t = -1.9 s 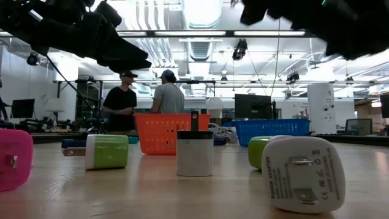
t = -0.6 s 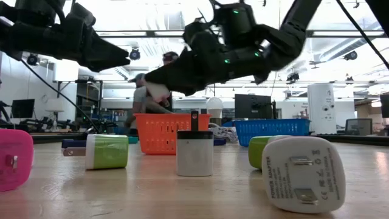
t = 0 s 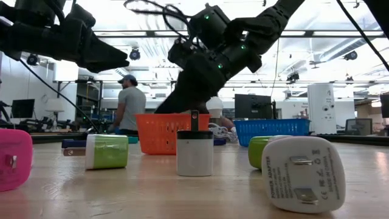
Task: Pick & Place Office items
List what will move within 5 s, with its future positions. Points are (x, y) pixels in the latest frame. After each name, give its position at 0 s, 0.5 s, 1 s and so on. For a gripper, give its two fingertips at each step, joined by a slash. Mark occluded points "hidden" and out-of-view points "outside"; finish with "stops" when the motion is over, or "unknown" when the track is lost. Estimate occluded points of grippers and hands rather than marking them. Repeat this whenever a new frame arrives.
robot's left gripper: (130, 64)/(127, 57) (130, 64)/(128, 57) (130, 64)/(128, 57) (129, 65)/(127, 59) (128, 71)/(126, 65) (118, 96)/(114, 89) (104, 111)/(99, 106) (93, 125)/(85, 123) (87, 138)/(77, 142) (85, 145)/(74, 151) (85, 146)/(78, 150)
robot's right gripper: (156, 112)/(157, 115) (166, 122)/(165, 125) (165, 122)/(165, 125) (164, 119)/(163, 124) (136, 75)/(136, 83) outside/(152, 12) outside outside outside stops

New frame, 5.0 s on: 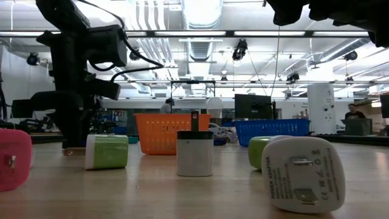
blue USB flash drive: (75, 144) (78, 144) (128, 117) (152, 85) (159, 70) (188, 67) (229, 74) (256, 102) hidden hidden hidden
robot's left gripper: (85, 146)/(79, 150) (84, 147)/(79, 150) (134, 121)/(131, 121) (162, 82)/(161, 81) (161, 75)/(160, 73) (184, 63)/(184, 60) (234, 81)/(236, 78) (255, 97)/(258, 96) (256, 120)/(259, 119) (254, 121)/(256, 121) (250, 123)/(255, 123)
robot's right gripper: outside outside outside outside outside outside outside/(280, 6) outside/(284, 7) stops

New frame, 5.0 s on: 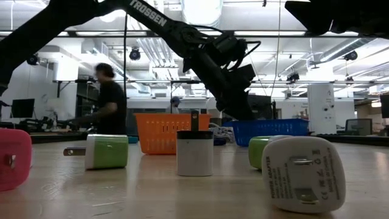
blue plastic basket: (270, 133) (270, 133) (270, 133) (270, 133) (270, 133) (270, 133) (270, 133) (270, 133) (276, 133) stops
robot's left gripper: (250, 123)/(255, 123) (253, 118)/(258, 117) (239, 88)/(241, 86) (176, 62)/(174, 55) (144, 65)/(141, 59) (142, 71)/(139, 66) stops
robot's right gripper: outside/(285, 6) outside/(285, 6) (299, 4)/(282, 16) (284, 22)/(271, 31) (237, 54)/(227, 58) (227, 94)/(217, 97) (222, 111)/(212, 112) (217, 120)/(208, 121) (218, 137)/(209, 138) (214, 139)/(206, 137) (205, 129)/(198, 126)

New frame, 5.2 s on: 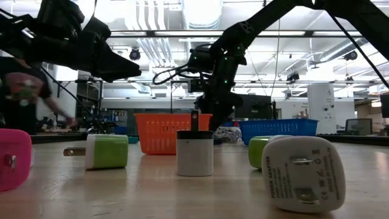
navy USB flash drive: (211, 142) (211, 142) (211, 142) (211, 142) (211, 142) hidden hidden hidden (247, 104) (274, 115) hidden
robot's right gripper: (209, 132)/(202, 130) (214, 140)/(207, 138) (219, 143)/(211, 142) (213, 143)/(207, 141) (211, 142)/(209, 141) (209, 141)/(207, 140) (202, 127)/(200, 127) (204, 110)/(203, 109) (242, 104)/(239, 104) (276, 113)/(273, 113) (282, 129)/(278, 129)

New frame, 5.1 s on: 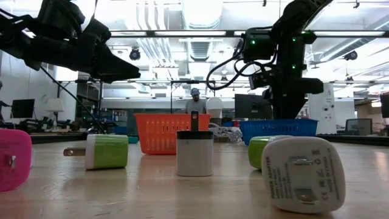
robot's left gripper: (141, 76)/(139, 71) (141, 76)/(139, 71) (141, 76)/(139, 71) (141, 77)/(138, 72) (141, 77)/(138, 72) (152, 93)/(150, 90) (158, 94)/(156, 93) (147, 95)/(143, 96) (142, 119)/(136, 125) (157, 123)/(150, 130) (161, 118)/(155, 124)
robot's right gripper: (282, 130)/(279, 129) (282, 131)/(277, 130) (279, 131)/(273, 127) (244, 94)/(242, 94) (221, 43)/(218, 51) (237, 38)/(231, 47) (246, 37)/(238, 46) (251, 43)/(241, 50) (254, 45)/(243, 53) (255, 47)/(243, 54) (256, 49)/(244, 57)

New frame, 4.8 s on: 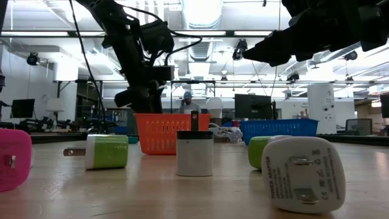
robot's left gripper: (161, 117)/(155, 125) (162, 117)/(155, 125) (157, 123)/(146, 131) (160, 133)/(148, 140) (163, 142)/(151, 148) (157, 147)/(148, 150) (153, 148)/(149, 149) (151, 143)/(147, 145) (159, 133)/(156, 134) (173, 116)/(172, 118) (190, 98)/(190, 98)

